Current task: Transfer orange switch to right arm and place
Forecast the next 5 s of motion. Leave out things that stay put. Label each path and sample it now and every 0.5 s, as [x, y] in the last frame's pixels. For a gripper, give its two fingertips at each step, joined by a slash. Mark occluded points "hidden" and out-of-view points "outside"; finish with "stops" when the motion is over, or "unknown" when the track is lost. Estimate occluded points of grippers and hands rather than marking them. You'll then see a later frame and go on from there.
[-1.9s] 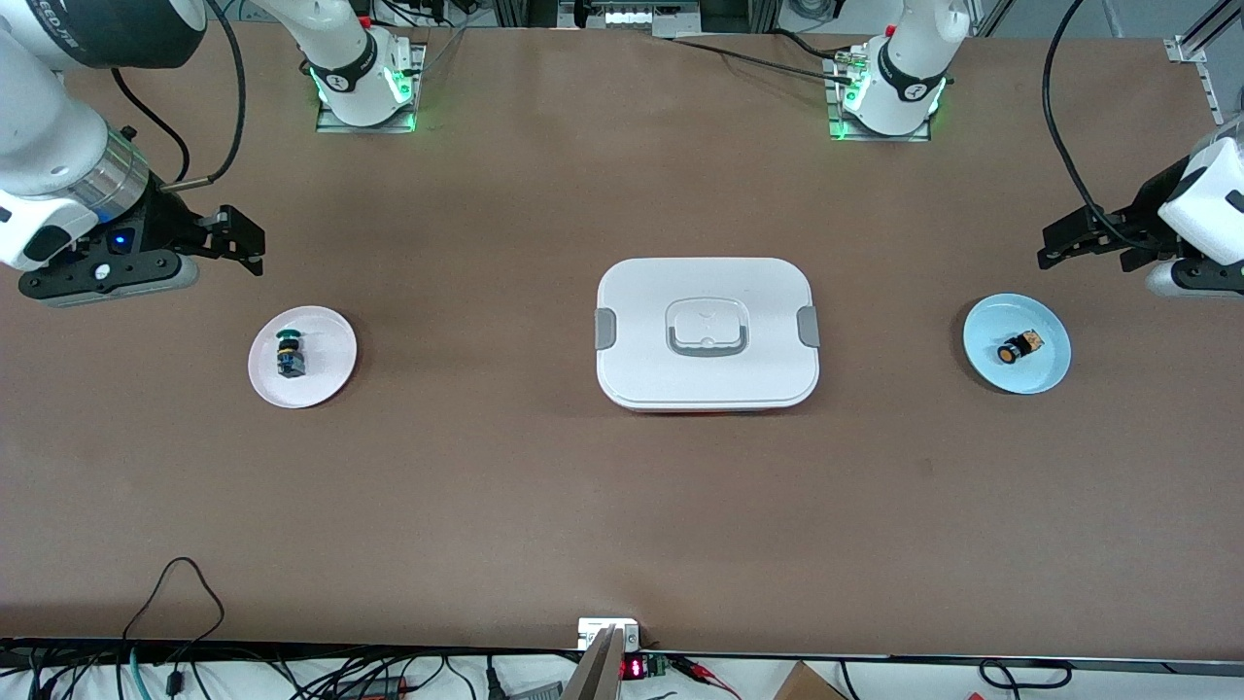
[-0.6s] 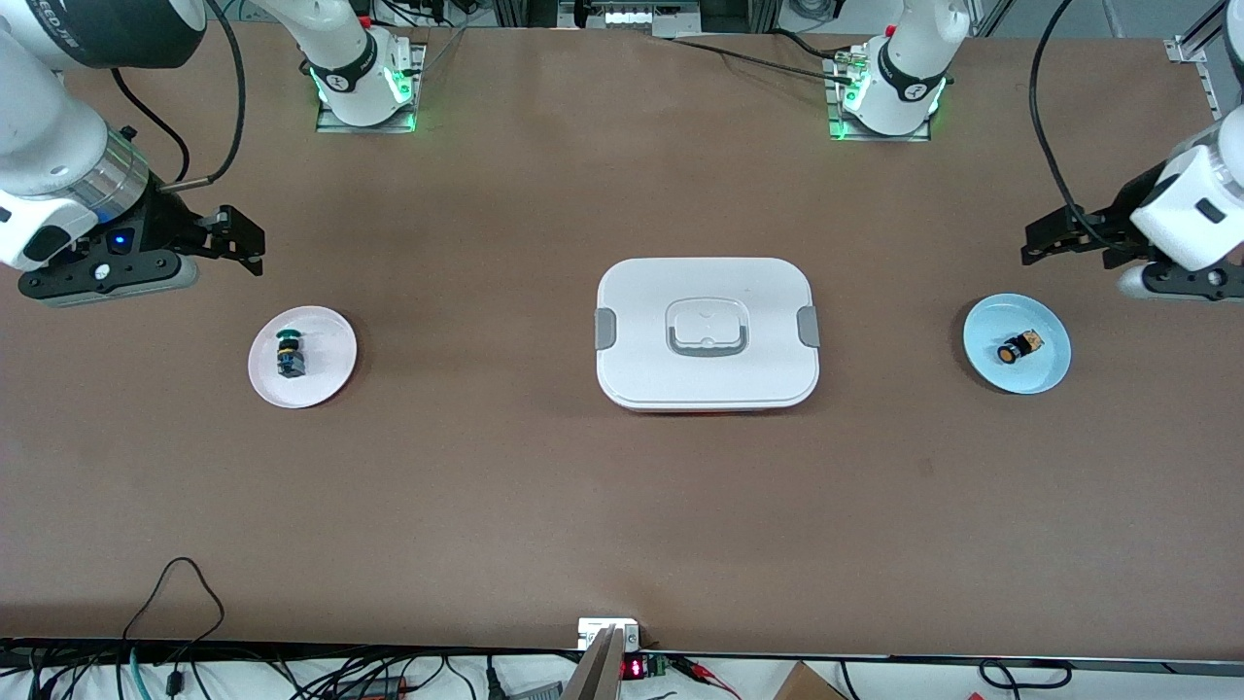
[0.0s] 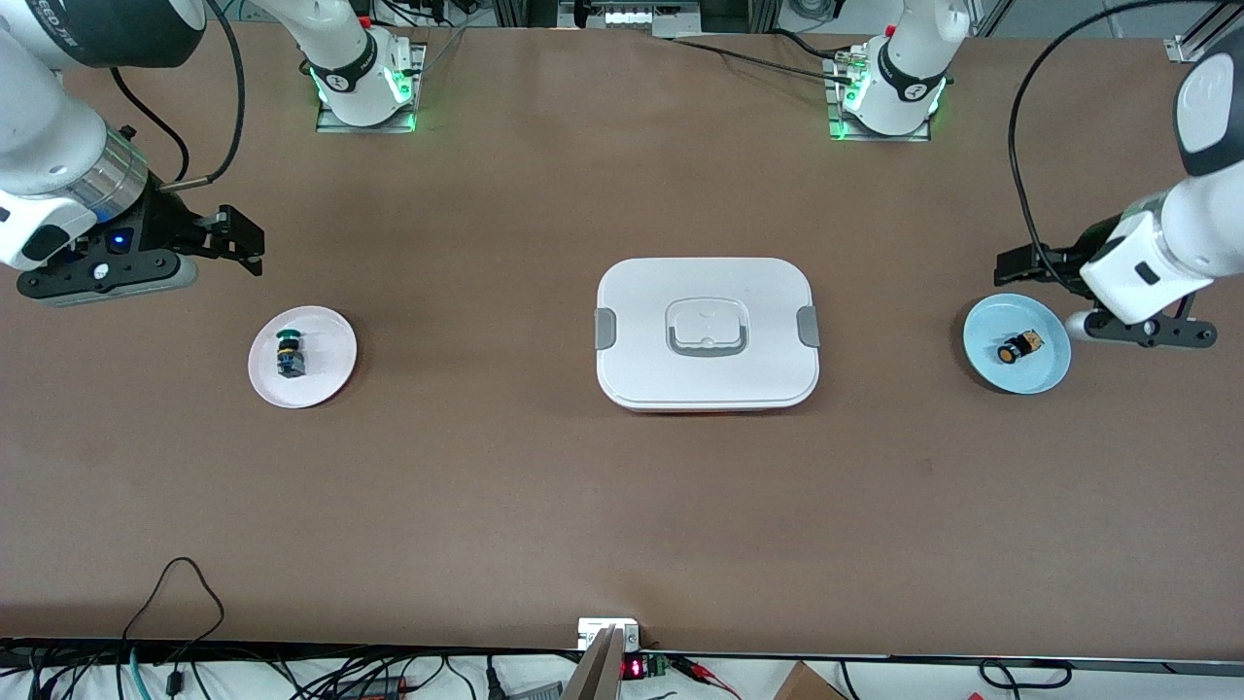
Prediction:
orange and black switch: [1018, 346] [1018, 346] [1018, 346] [1018, 346] [1018, 346] [1018, 346] [1017, 348] [1016, 348] [1015, 348] [987, 344] [938, 341]
right gripper: [995, 284]/[999, 266] [1008, 316]/[1007, 300] [1032, 324]/[1028, 310] [1044, 331]/[1039, 318] [1030, 350]/[1024, 339] [1016, 357]/[1010, 345] [1008, 359]/[1002, 348] [1006, 360]/[1000, 348] [1005, 360]/[999, 348] [981, 355]/[977, 338] [933, 354]/[931, 328]

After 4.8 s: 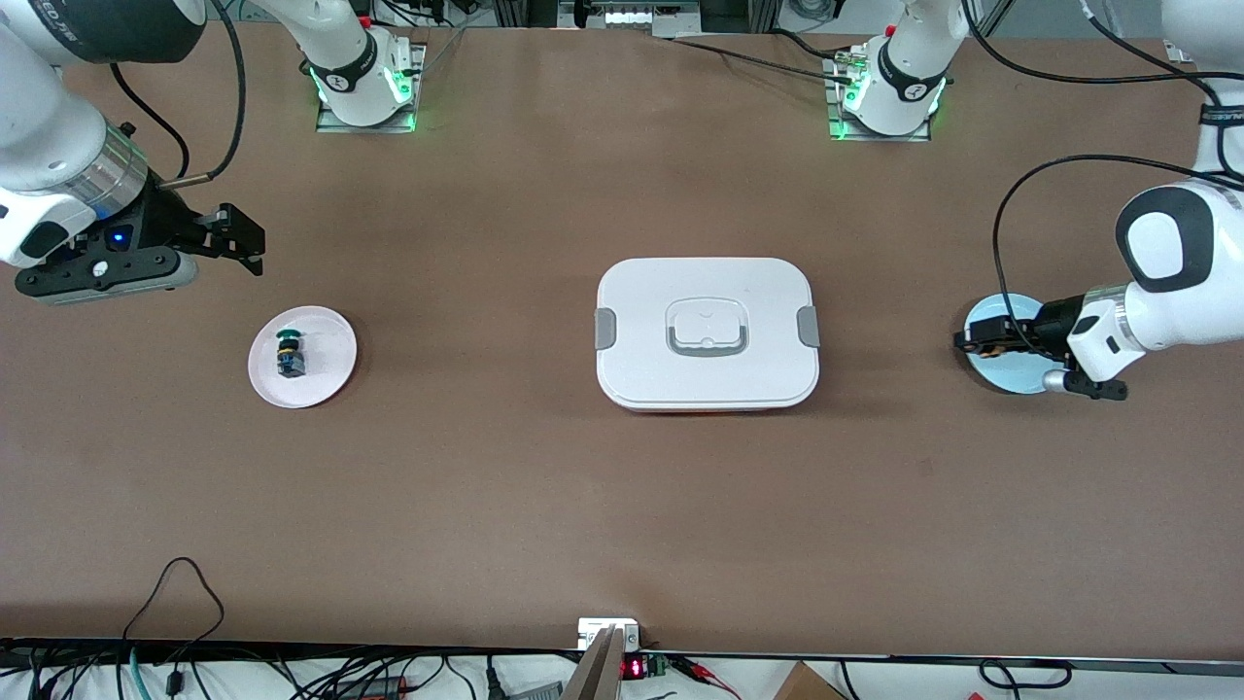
orange and black switch: [970, 342] [893, 339] [815, 336] [722, 326] [655, 318] [619, 313] [593, 309] stops
left gripper: [260, 272]/[262, 247] [263, 269]/[264, 244] [266, 266]/[266, 241] [390, 270]/[390, 252] [484, 282]/[484, 269] [542, 305]/[542, 291] [584, 321]/[584, 307] [587, 321]/[587, 305] [596, 319]/[596, 303] stops
right gripper: [966, 352]/[964, 332] [888, 358]/[885, 321] [809, 364]/[805, 309] [716, 357]/[715, 295] [649, 352]/[649, 285] [614, 346]/[613, 280] [589, 342]/[587, 276] stops

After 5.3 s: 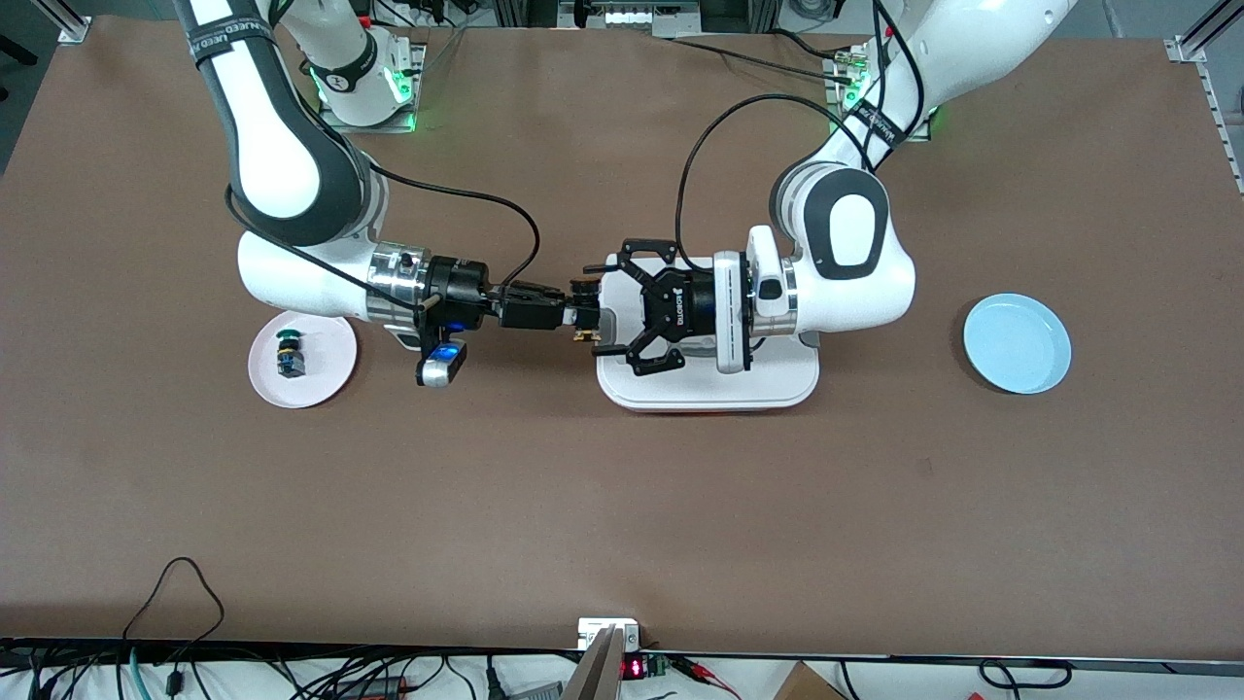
orange and black switch: [585, 311] [549, 315] [480, 318] [400, 324] [354, 329] [330, 336] [330, 343] stops
left gripper: [593, 319]/[593, 301] [557, 323]/[557, 307] [492, 324]/[492, 309] [414, 330]/[410, 314] [363, 336]/[359, 319] [338, 345]/[334, 328] [338, 353]/[336, 332] [338, 355]/[336, 332] [334, 360]/[331, 333] [315, 336]/[313, 309] [282, 277]/[280, 250]
right gripper: [591, 352]/[585, 268] [604, 342]/[598, 261] [676, 314]/[667, 239] [783, 255]/[761, 219] [872, 247]/[860, 225] [955, 272]/[947, 250] [1007, 273]/[1001, 252] [995, 262]/[989, 240] [982, 256]/[977, 232] stops

